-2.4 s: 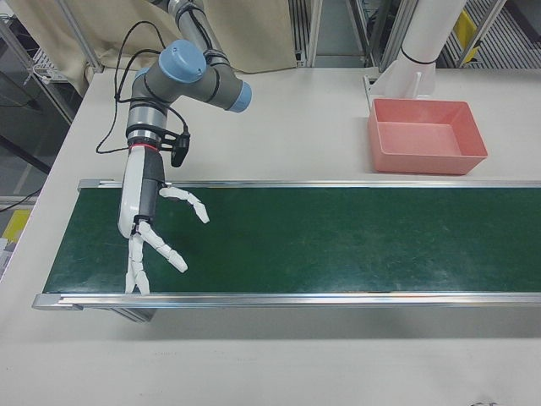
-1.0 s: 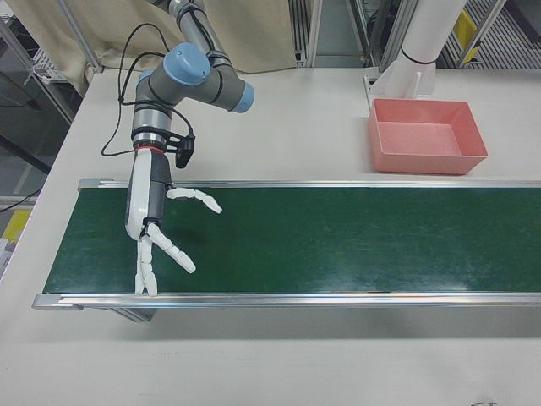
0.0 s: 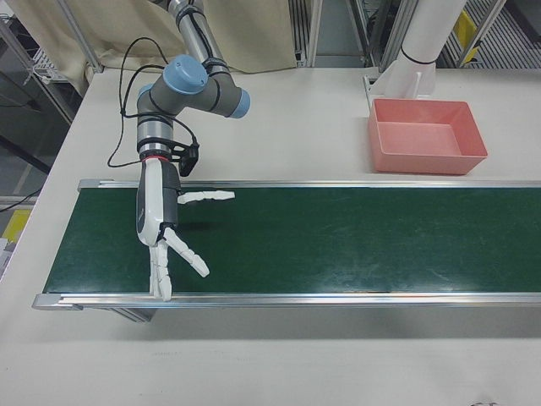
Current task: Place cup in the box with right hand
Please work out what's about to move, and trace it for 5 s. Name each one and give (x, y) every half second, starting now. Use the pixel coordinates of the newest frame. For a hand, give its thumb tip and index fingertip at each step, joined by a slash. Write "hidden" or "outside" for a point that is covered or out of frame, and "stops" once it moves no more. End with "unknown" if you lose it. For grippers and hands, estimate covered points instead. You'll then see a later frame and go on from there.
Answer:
blue plastic cup: hidden hidden hidden hidden hidden (433, 231) (388, 231) (339, 231) (285, 231) (232, 232) (234, 207)
robot hand: (233, 195)/(207, 274) (232, 200)/(205, 274) (230, 205)/(204, 274) (229, 208)/(204, 275) (229, 211)/(204, 275) (228, 214)/(205, 276) (232, 209)/(207, 275) (237, 206)/(212, 275) (243, 208)/(221, 274) (249, 210)/(230, 274) (258, 190)/(251, 237)

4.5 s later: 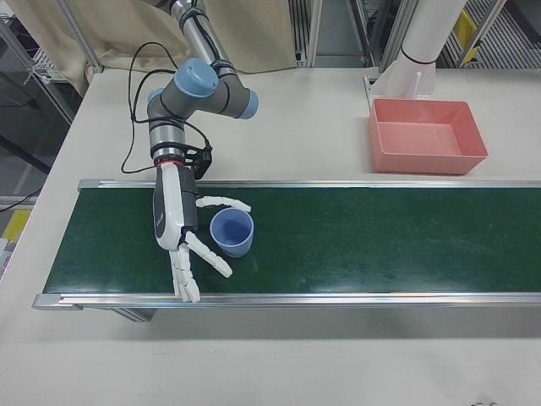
blue plastic cup: (232, 232) (234, 207) (296, 169) (370, 129) (443, 88) (450, 91) (447, 97) (438, 109) (416, 138) (404, 154) (404, 154)
robot hand: (249, 210)/(230, 274) (258, 190)/(251, 237) (313, 152)/(319, 192) (377, 110)/(395, 145) (440, 69)/(471, 99) (448, 73)/(480, 100) (451, 77)/(481, 104) (458, 77)/(484, 102) (467, 72)/(489, 93) (430, 92)/(440, 119) (337, 140)/(329, 187)

